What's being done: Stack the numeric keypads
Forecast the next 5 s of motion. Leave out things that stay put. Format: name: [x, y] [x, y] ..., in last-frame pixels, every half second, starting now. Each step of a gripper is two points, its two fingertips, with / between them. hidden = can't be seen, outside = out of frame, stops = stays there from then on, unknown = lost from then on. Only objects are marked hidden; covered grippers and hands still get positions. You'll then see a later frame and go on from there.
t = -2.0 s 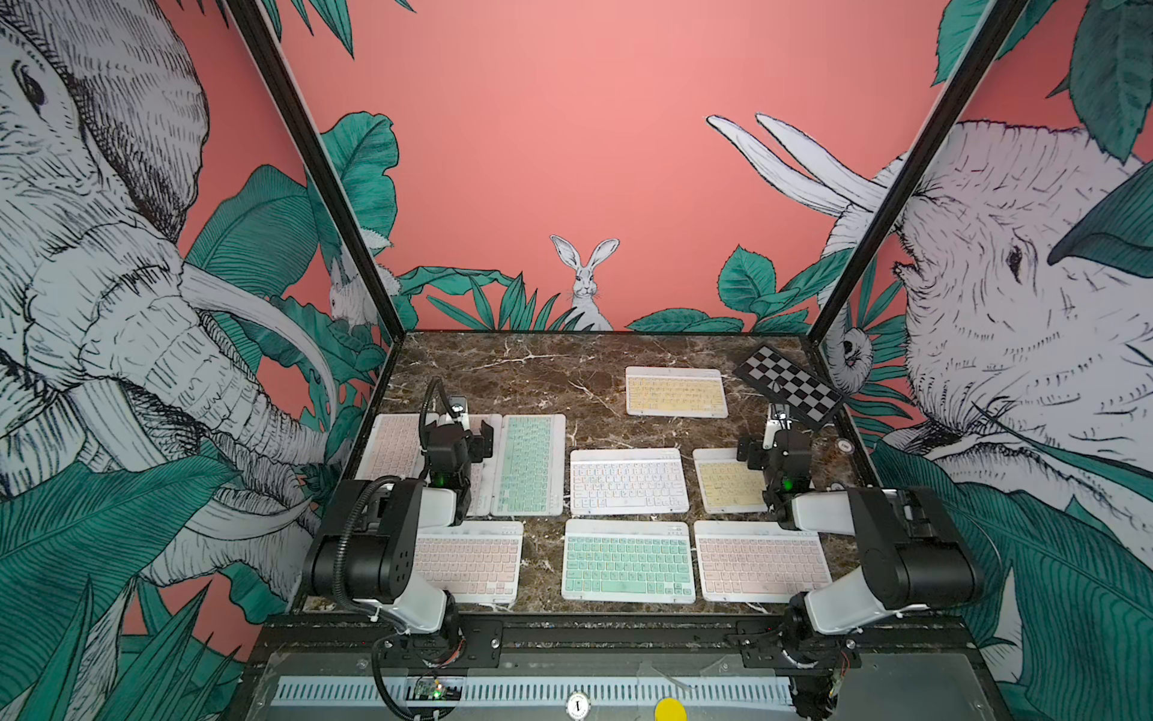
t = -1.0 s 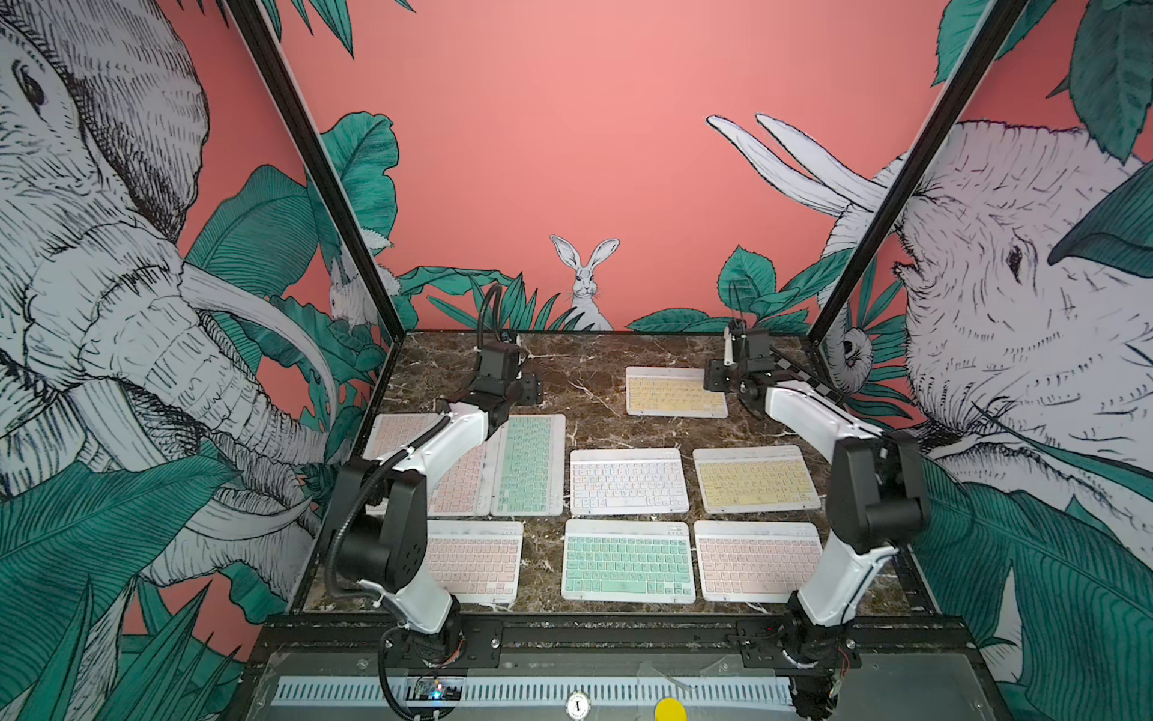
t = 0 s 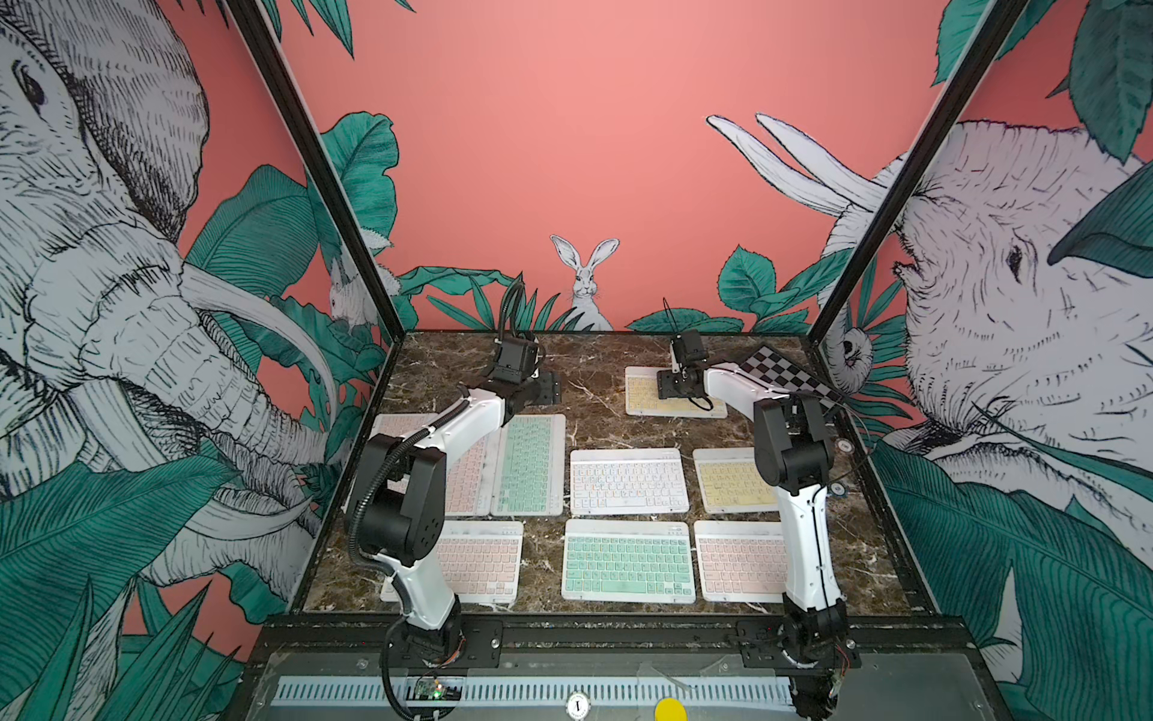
yellow keyboard: [676, 391] [661, 397] [652, 404] [647, 411] [647, 411] [645, 411] [635, 409] [628, 409] [625, 411] stops
robot's left gripper: [526, 386]/[558, 385] [534, 390]/[566, 390] [552, 404]/[583, 405] [581, 407]/[609, 410] [583, 412]/[610, 414] [581, 414]/[608, 415] [579, 413]/[606, 415] [577, 414]/[604, 416] [576, 418]/[602, 420] stops
robot's right gripper: [660, 388]/[686, 386] [646, 394]/[672, 391] [631, 406]/[657, 404] [676, 399]/[705, 402] [682, 411]/[709, 413] [666, 413]/[692, 415] [656, 413]/[682, 414] [649, 413]/[675, 413] stops

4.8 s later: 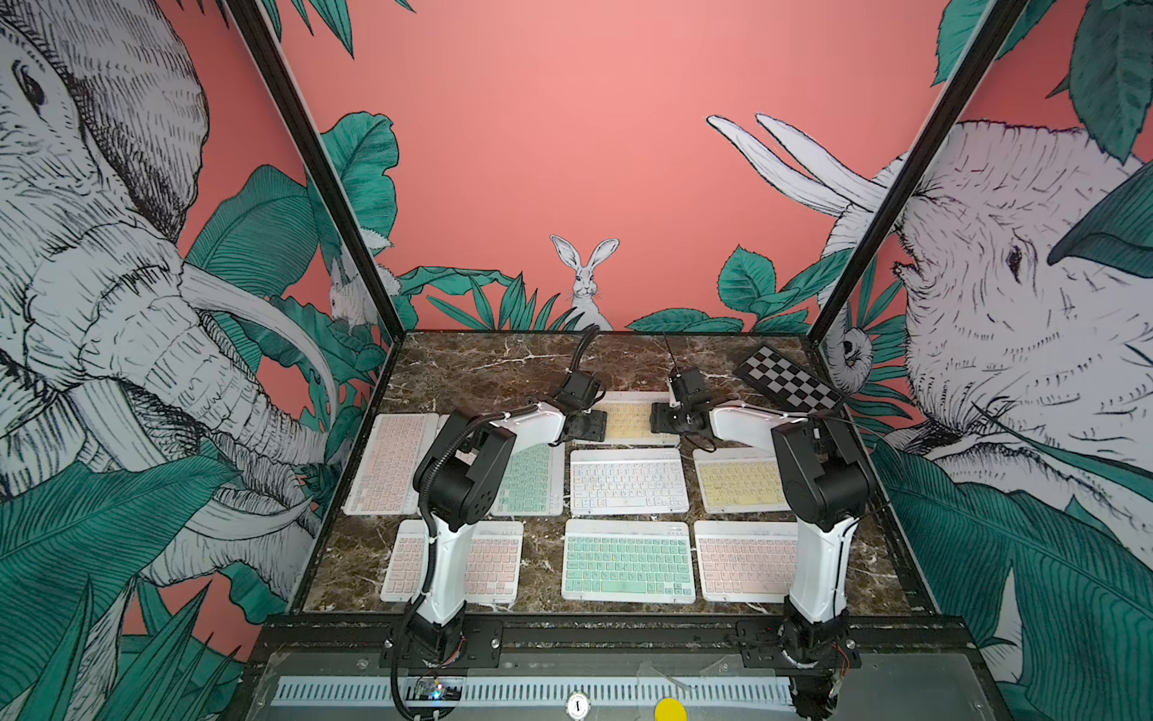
robot's left gripper: [576, 425]/[603, 428] [574, 423]/[601, 426] [570, 416]/[597, 420] [568, 405]/[597, 410] [565, 466]/[592, 470] [568, 476]/[594, 480] stops
robot's right gripper: [650, 420]/[676, 422] [649, 420]/[676, 422] [655, 421]/[683, 421] [663, 419]/[693, 420] [668, 464]/[698, 464] [666, 474]/[695, 475] [664, 477]/[693, 478] stops

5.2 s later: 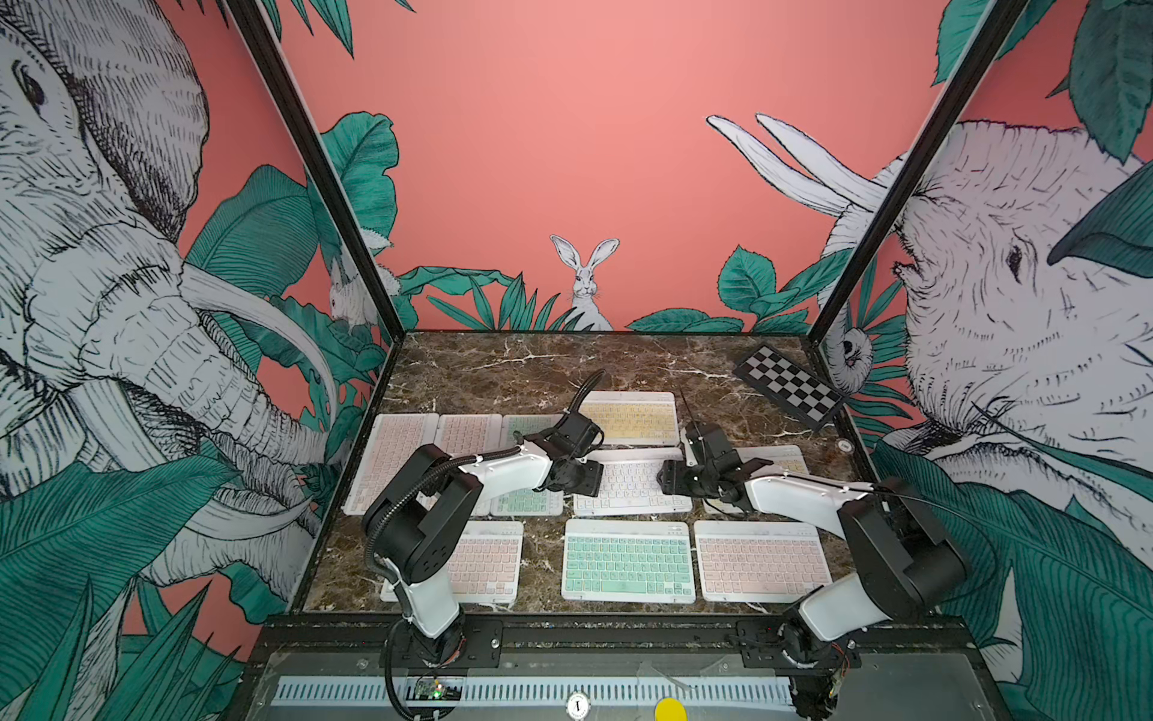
white keyboard: [632, 481] [630, 481] [629, 481] [631, 481] [632, 481] [632, 481] [634, 481] [637, 481] [637, 480] [635, 476] [634, 447]
robot's left gripper: [574, 480]/[600, 485] [572, 479]/[598, 484] [572, 479]/[597, 484] [575, 480]/[599, 485] [576, 480]/[600, 486] [576, 480]/[600, 487] [576, 481]/[600, 487] [580, 482]/[603, 488] [582, 482]/[605, 489] [578, 473]/[602, 479] [565, 429]/[594, 434]
robot's right gripper: [657, 478]/[685, 481] [655, 476]/[682, 482] [658, 470]/[684, 480] [662, 468]/[687, 479] [666, 470]/[688, 482] [667, 470]/[688, 483] [668, 471]/[687, 483] [664, 474]/[681, 484] [667, 478]/[678, 484] [668, 474]/[669, 474] [670, 444]/[671, 445]

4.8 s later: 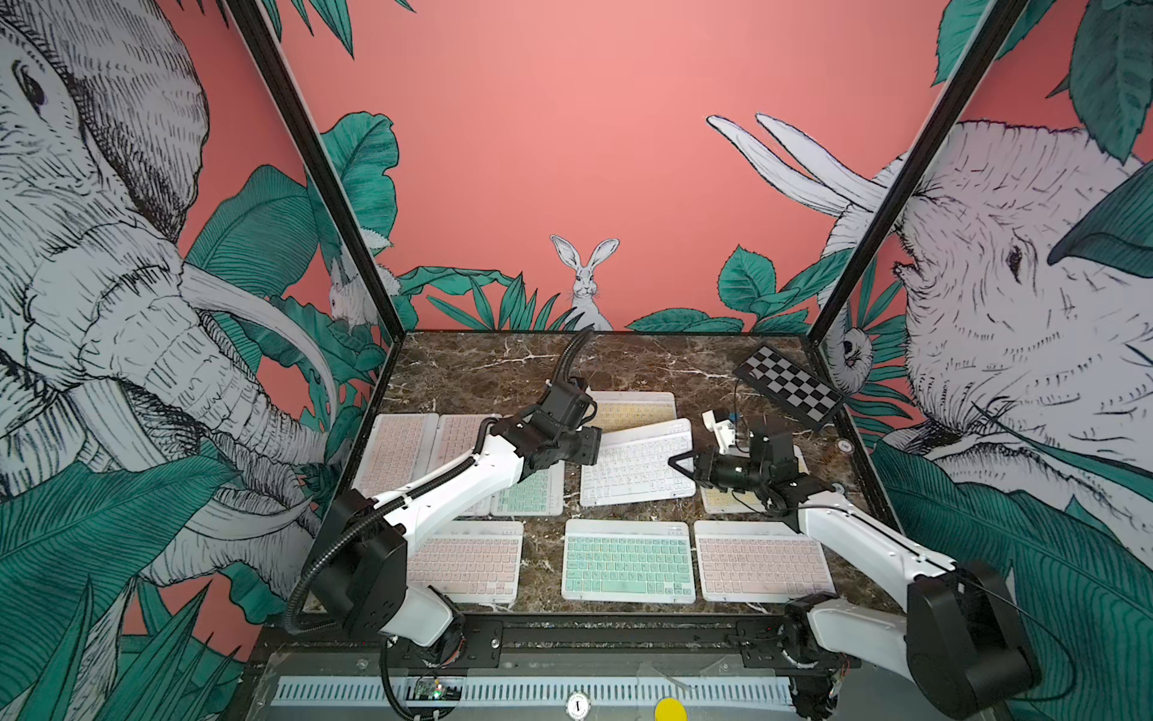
white keyboard: [636, 461] [632, 426] [627, 398] [628, 404] [629, 407] stops
robot's left gripper: [570, 437]/[598, 443] [553, 424]/[582, 428] stops
robot's right gripper: [670, 461]/[671, 462] [666, 423]/[667, 424] [655, 397]/[656, 398] [657, 400]/[658, 401] [659, 404]/[660, 405] [659, 403]/[660, 404] [659, 407]/[660, 408] [659, 409]/[660, 409] [661, 410]/[661, 410] [662, 410]/[662, 411] [663, 414]/[666, 419]

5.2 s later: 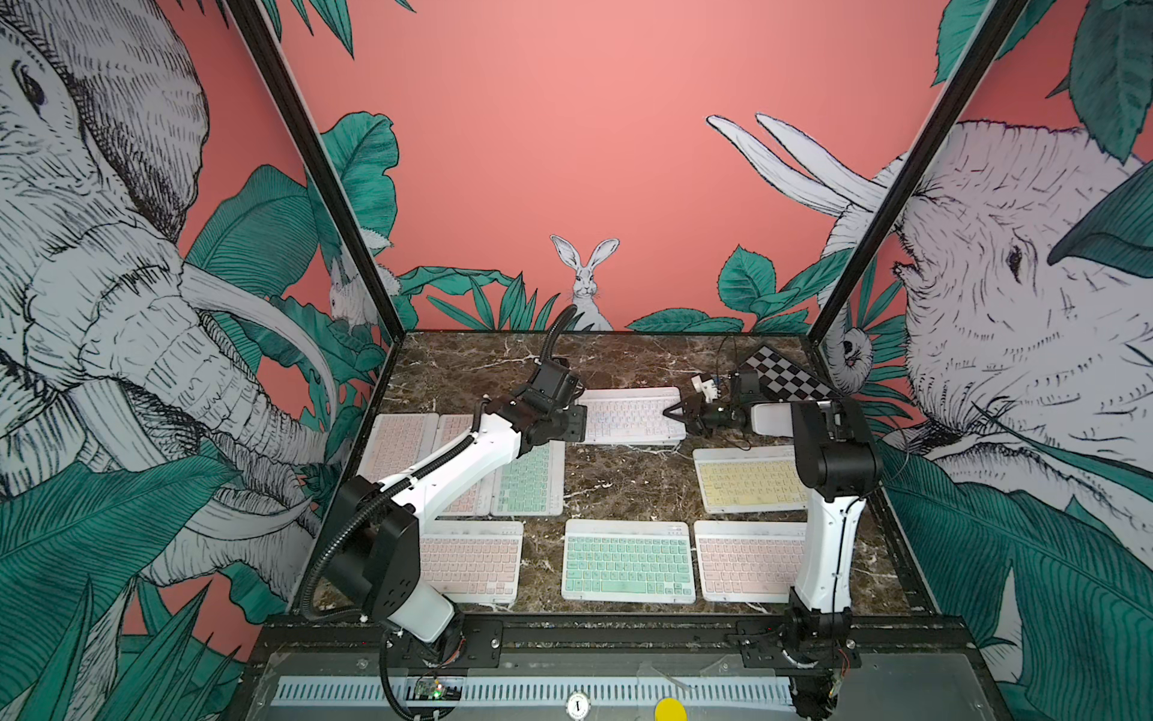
robot's left gripper: [552, 419]/[581, 421] [553, 419]/[581, 421] [552, 422]/[581, 424] [551, 427]/[580, 429] [552, 426]/[580, 429] [561, 431]/[589, 436] [585, 445]/[611, 452] stops
robot's right gripper: [664, 412]/[668, 419] [668, 411]/[677, 420] [674, 416]/[686, 424] [666, 416]/[678, 423] [667, 417]/[681, 424] [691, 424]/[709, 429] [708, 472]/[729, 478] [700, 478]/[721, 483] [688, 476]/[708, 480] [689, 475]/[709, 478] [692, 466]/[713, 470]

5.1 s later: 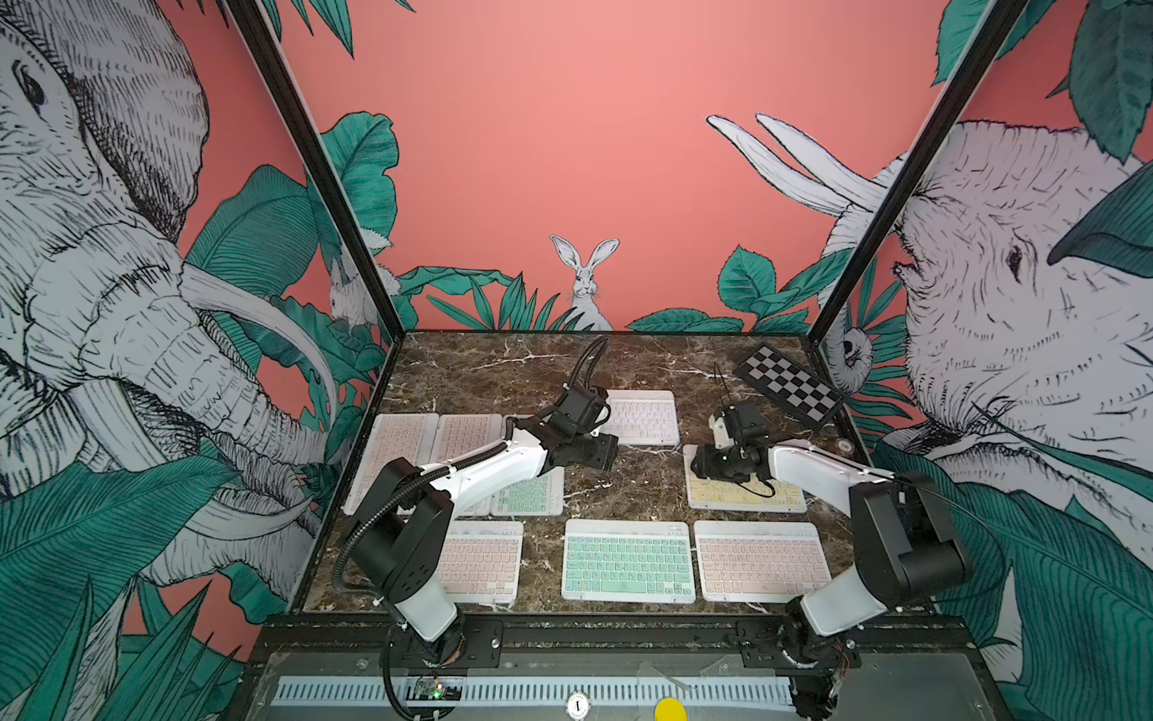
yellow keyboard: [744, 478] [742, 477] [729, 475] [714, 474] [698, 475] [683, 476] [681, 476] [680, 476] [667, 477] [641, 479] [641, 479]
robot's left gripper: [591, 446]/[617, 453] [592, 446]/[618, 453] [592, 446]/[618, 453] [593, 447]/[619, 454] [595, 446]/[620, 452] [594, 447]/[619, 453] [594, 447]/[619, 454] [592, 459]/[617, 466] [591, 464]/[616, 470] [589, 467]/[614, 473] [581, 470]/[606, 476]
robot's right gripper: [692, 467]/[713, 470] [689, 471]/[709, 474] [678, 471]/[698, 475] [663, 470]/[681, 474] [644, 470]/[662, 473] [632, 472]/[651, 474] [703, 448]/[727, 453] [712, 468]/[738, 472] [691, 471]/[716, 473] [676, 480]/[700, 483] [676, 477]/[700, 480]

